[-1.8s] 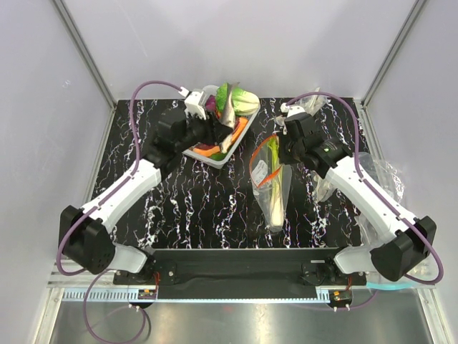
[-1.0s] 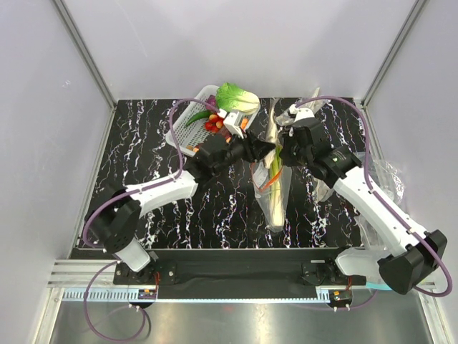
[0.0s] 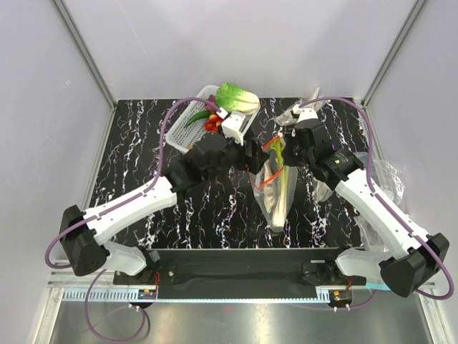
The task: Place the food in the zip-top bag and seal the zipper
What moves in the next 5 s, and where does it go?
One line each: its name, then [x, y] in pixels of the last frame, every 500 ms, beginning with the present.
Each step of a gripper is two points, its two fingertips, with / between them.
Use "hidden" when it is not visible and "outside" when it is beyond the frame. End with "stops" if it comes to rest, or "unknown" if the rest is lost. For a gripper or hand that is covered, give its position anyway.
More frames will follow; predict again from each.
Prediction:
long green cucumber: hidden hidden [225, 146] [225, 146] [223, 147] [223, 147] [222, 147] [222, 146] [223, 134] [241, 144] [252, 150]
robot's left gripper: [247, 145]/[268, 154] [214, 144]/[235, 148] [195, 136]/[214, 143] [195, 146]/[213, 153] [201, 151]/[203, 151] [199, 141]/[216, 145] [204, 154]/[221, 158] [210, 161]/[216, 162] [209, 149]/[214, 151] [217, 158]/[223, 159] [230, 164]/[236, 168]

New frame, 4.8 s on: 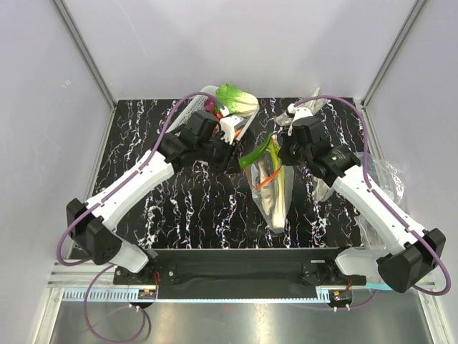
long green cucumber: [255, 153] [246, 142] [246, 134] [254, 153] [262, 165] [265, 186] [263, 205] [262, 206] stops
robot's left gripper: [234, 167]/[240, 170] [219, 151]/[224, 158] [223, 132]/[225, 140] [234, 140]/[232, 146] [251, 151]/[247, 155] [266, 146]/[254, 163] [226, 108]/[249, 134] [193, 111]/[217, 121] [187, 108]/[206, 117] [189, 112]/[201, 122] [188, 121]/[190, 123]

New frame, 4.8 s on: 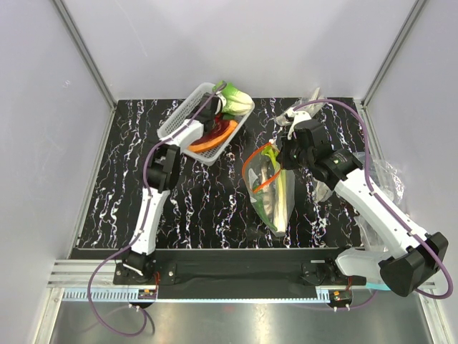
short green cucumber: hidden hidden [198, 124] [224, 143] [245, 163] [250, 175] [260, 179] [266, 189] [268, 197] stops
green lettuce head: [233, 99] [226, 102] stops
cluster of small red fruits: [213, 121] [207, 125] [205, 126] [205, 126] hidden [205, 126] stops
robot's left gripper: [190, 117]/[193, 120] [183, 114]/[187, 116] [181, 128]/[185, 130] [208, 146]/[212, 148] [229, 162]/[230, 167] [235, 167]/[234, 172] [257, 168]/[254, 172] [270, 173]/[253, 194] [240, 128]/[260, 154] [238, 163]/[257, 172] [253, 175]/[253, 175]

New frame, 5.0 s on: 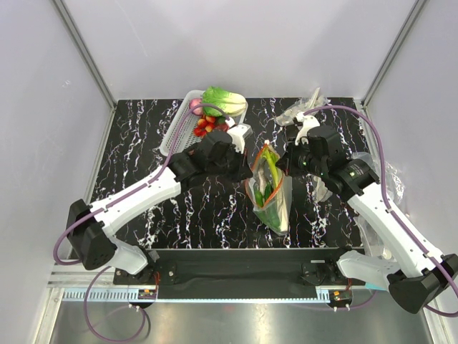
clear zip-top bag with orange zipper: [270, 189] [263, 183] [270, 187] [267, 190] [269, 192] [270, 192] [262, 200] [260, 205] stops
silver toy fish: [266, 192] [256, 188] [263, 193] [261, 197] [264, 198] [261, 197] [250, 206] [247, 211] [244, 213] stops
pale green celery stalk: [278, 189] [266, 177] [271, 183] [269, 187] [271, 188] [267, 188] [255, 195] [252, 201] stops
long green cucumber: [266, 214] [256, 202] [273, 206] [271, 208] [272, 210] [271, 208] [265, 215] [262, 218] [259, 220] stops
short green cucumber: [268, 196] [265, 189] [271, 194] [270, 197] [273, 198] [277, 203] [272, 212] [270, 215] [268, 215] [266, 212] [266, 210]
robot's left gripper: [253, 175]/[253, 175] [269, 167]/[269, 167] [266, 176]/[266, 176] [267, 180]/[267, 180] [268, 178]/[268, 178] [233, 155]/[248, 164] [222, 169]/[233, 180] [230, 172]/[234, 189] [237, 183]/[237, 183] stops
robot's right gripper: [277, 163]/[277, 163] [271, 162]/[271, 162] [269, 165]/[269, 165] [264, 166]/[272, 166] [264, 166]/[267, 166] [269, 168]/[269, 168] [258, 178]/[258, 178] [252, 186]/[252, 186] [250, 186]/[253, 183] [252, 175]/[258, 170] [252, 172]/[260, 167]

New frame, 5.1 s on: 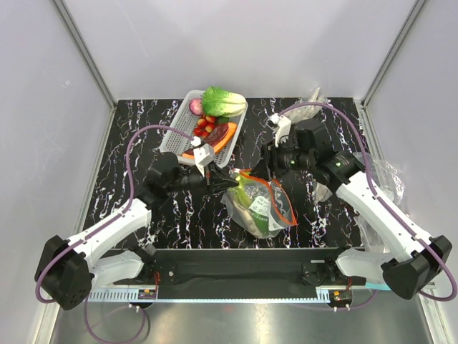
robot's left gripper: [239, 182]/[239, 183] [238, 179]/[240, 188] [237, 175]/[241, 188] [240, 177]/[243, 183] [243, 177]/[244, 180] [242, 177]/[243, 180] [242, 176]/[245, 184] [242, 175]/[246, 184] [245, 177]/[245, 177] stops
robot's right gripper: [250, 173]/[259, 168] [244, 176]/[250, 172] [245, 178]/[247, 176] [246, 185]/[248, 183] [250, 183]/[256, 178] [249, 176]/[256, 171] [246, 173]/[250, 170] [243, 178]/[245, 176] [244, 183]/[246, 181] [249, 172]/[257, 165] [241, 169]/[247, 164]

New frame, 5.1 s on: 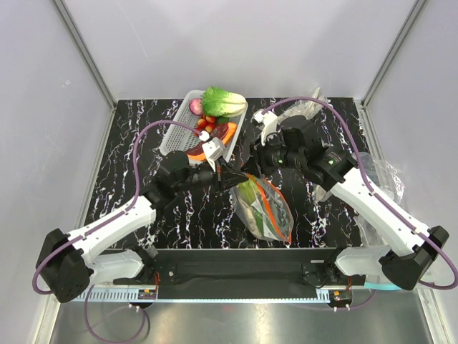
clear zip-top bag with orange zipper: [263, 209] [263, 208] [263, 209] [263, 210] [263, 211] [262, 208] [262, 206] [264, 208] [260, 201] stops
silver toy fish: [249, 215] [249, 215] [249, 215] [249, 215] [249, 216] [249, 214] [250, 212] [249, 214] [242, 209] stops
pale green celery stalk: [255, 203] [255, 202] [254, 201] [254, 201] [254, 201] [253, 199] [252, 197] [253, 199] [246, 196] stops
short green cucumber: [266, 216] [266, 215] [266, 215] [266, 216] [266, 217] [266, 216] [266, 216] [267, 214] [261, 205] stops
robot's left gripper: [248, 177]/[248, 177] [244, 170]/[250, 180] [231, 162]/[236, 170] [240, 170]/[240, 177] [242, 171]/[242, 171] [242, 168]/[242, 168] [238, 163]/[239, 165] [237, 160]/[240, 171] [236, 160]/[237, 172] [238, 169]/[238, 169] [238, 168]/[238, 168]
robot's right gripper: [242, 168]/[246, 165] [244, 166]/[244, 166] [243, 167]/[243, 167] [242, 168]/[242, 168] [241, 169]/[241, 169] [245, 167]/[245, 167] [250, 171]/[250, 171] [243, 167]/[243, 167] [239, 169]/[239, 169] stops

